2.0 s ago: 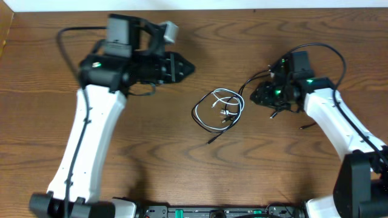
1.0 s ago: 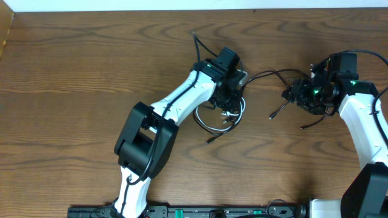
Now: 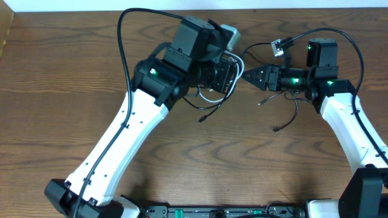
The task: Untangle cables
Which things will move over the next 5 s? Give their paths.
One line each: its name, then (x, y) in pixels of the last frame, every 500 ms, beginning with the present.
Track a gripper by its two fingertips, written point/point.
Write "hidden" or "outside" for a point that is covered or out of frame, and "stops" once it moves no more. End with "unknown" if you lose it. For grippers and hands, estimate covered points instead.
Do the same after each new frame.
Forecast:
white cable: (222, 78) (217, 78) (212, 78) (214, 81) (221, 89) (233, 100) (241, 108) (240, 111) (240, 112) (239, 111) (237, 110)
black cable: (246, 87) (240, 86) (237, 85) (238, 86) (242, 91) (253, 107) (262, 115) (267, 113) (272, 111) stops
robot's left gripper: (234, 68)/(235, 69) (225, 63)/(226, 63) (226, 65)/(227, 66) (227, 67)/(228, 67) (231, 73)/(232, 73) (187, 59)/(188, 58) (206, 78)/(217, 80) (254, 101)/(263, 105) (255, 109)/(264, 113) (249, 104)/(257, 106) (251, 107)/(255, 108)
robot's right gripper: (242, 75)/(249, 75) (231, 76)/(237, 77) (226, 71)/(233, 73) (229, 72)/(234, 74) (234, 85)/(234, 85) (261, 96)/(261, 96) (248, 97)/(263, 102) (297, 96)/(311, 107) stops

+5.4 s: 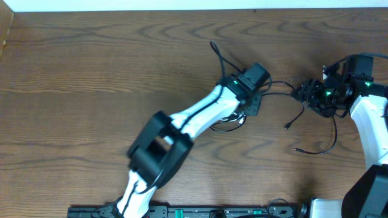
white cable: (236, 109) (237, 94) (229, 74) (214, 92) (203, 79) (195, 66) (196, 59) (198, 61) (228, 91) (246, 97) (247, 97)
black cable: (273, 109) (268, 106) (259, 96) (237, 111) (231, 112) (224, 111) (218, 105) (218, 107) (261, 110) (258, 115) (259, 115)
robot's left gripper: (249, 107)/(250, 107) (245, 76)/(246, 77) (221, 45)/(222, 45) (217, 45)/(218, 45) (186, 5)/(187, 6) (192, 4)/(193, 5) (192, 5)/(193, 5) (192, 5)/(193, 5) (140, 2)/(142, 1) (151, 42)/(152, 42) (205, 70)/(209, 71)
robot's right gripper: (292, 93)/(306, 103) (265, 86)/(276, 90) (243, 89)/(256, 92) (222, 87)/(235, 86) (221, 91)/(235, 89) (208, 106)/(217, 96) (206, 111)/(212, 99) (196, 107)/(199, 100) (246, 102)/(246, 102) (246, 106)/(254, 109) (255, 88)/(272, 96)

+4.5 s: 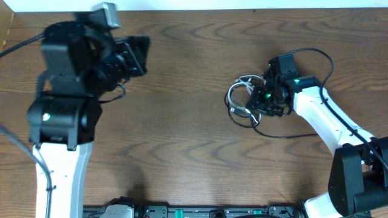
white cable: (246, 97) (247, 97) (249, 97) (250, 97) (249, 100) (238, 97) (235, 97) (236, 97) (236, 98) (228, 99) (222, 97)
black cable: (258, 115) (259, 115) (261, 116) (261, 116) (259, 118) (255, 114) (253, 112) (250, 111) (248, 111) (243, 102) (239, 97)
robot's left gripper: (151, 42)/(152, 42) (205, 70)/(209, 71) (246, 94)/(256, 98) (247, 103)/(257, 106) (244, 110)/(248, 112) (238, 80)/(243, 82) (228, 77)/(233, 78) (230, 95)/(243, 98) (236, 104)/(237, 104) (233, 78)/(234, 78) (225, 73)/(226, 74)
robot's right gripper: (246, 106)/(254, 109) (255, 88)/(272, 96) (288, 88)/(306, 99) (287, 89)/(304, 99) (286, 91)/(304, 100) (261, 91)/(279, 97) (248, 89)/(266, 96) (265, 86)/(284, 95) (265, 87)/(285, 96) (256, 85)/(274, 90) (245, 82)/(260, 83)

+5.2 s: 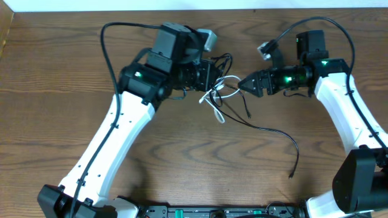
white cable: (219, 95) (220, 90) (213, 86) (205, 87) (213, 91) (224, 90) (237, 88) (249, 88) (253, 101) (236, 105) (236, 110)
black cable: (236, 97) (236, 99) (228, 96) (220, 92) (222, 91) (209, 85) (185, 76) (166, 73) (158, 86) (146, 91) (158, 92)
robot's left gripper: (219, 72)/(220, 72) (222, 74)/(222, 74) (208, 66)/(209, 66) (204, 63)/(205, 63) (209, 63)/(209, 63) (206, 53)/(206, 53) (150, 28)/(151, 27) (140, 46)/(140, 45) (116, 61)/(117, 60) (76, 77)/(77, 76) (136, 66)/(137, 66)
robot's right gripper: (238, 85)/(250, 78) (224, 74)/(229, 72) (248, 72)/(248, 72) (232, 69)/(241, 65) (225, 74)/(224, 71) (244, 82)/(244, 82) (300, 99)/(300, 99) (356, 108)/(356, 108) (368, 113)/(368, 113) (373, 117)/(373, 117) (337, 87)/(346, 97)

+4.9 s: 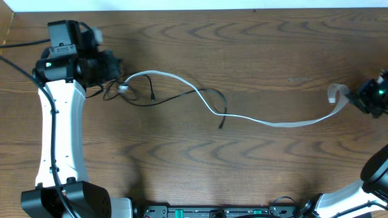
white cable: (236, 111) (234, 106) (233, 104) (231, 105) (229, 104) (227, 102) (226, 99) (218, 101) (216, 107) stops
black cable: (150, 92) (190, 90) (203, 87) (199, 90) (197, 94) (198, 97) (198, 100) (203, 102) (205, 114) stops
robot's left gripper: (120, 66)/(121, 66) (173, 71)/(174, 71) (175, 66)/(176, 66) (169, 71)/(170, 71) (168, 73)/(169, 72) (166, 74)/(167, 74) (159, 74)/(161, 74) (177, 74)/(178, 74) (180, 73)/(183, 73) (174, 86)/(184, 87) (166, 100)/(178, 103)
robot's right gripper: (346, 92)/(351, 98) (299, 72)/(320, 79) (268, 71)/(285, 70) (209, 96)/(222, 85) (188, 111)/(196, 101) (203, 99)/(203, 99) (265, 57)/(265, 57) (245, 68)/(254, 67) (206, 85)/(218, 83) (247, 74)/(261, 79) (247, 78)/(263, 83)

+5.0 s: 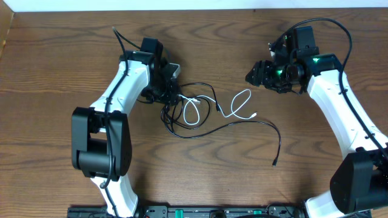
white cable: (216, 108) (215, 107) (207, 106) (205, 105) (203, 104) (243, 95) (293, 83) (338, 69) (371, 58) (373, 54) (374, 58)
black cable: (205, 117) (204, 114) (198, 109) (195, 106) (195, 106) (191, 106) (187, 105) (185, 104) (186, 104) (193, 104) (210, 96)
robot's left gripper: (166, 100)/(178, 103) (172, 105)/(173, 105) (172, 83)/(173, 84) (173, 80)/(174, 81) (173, 80)/(174, 80) (158, 78)/(159, 77) (147, 76)/(149, 76) (149, 76)/(150, 75) (152, 72)/(154, 72) (164, 75)/(165, 74) (188, 62)/(189, 62)
robot's right gripper: (247, 78)/(263, 83) (229, 79)/(245, 77) (203, 88)/(217, 77) (191, 95)/(201, 86) (177, 102)/(180, 99) (240, 74)/(240, 74) (335, 66)/(335, 66) outside outside outside (351, 15)/(374, 27)

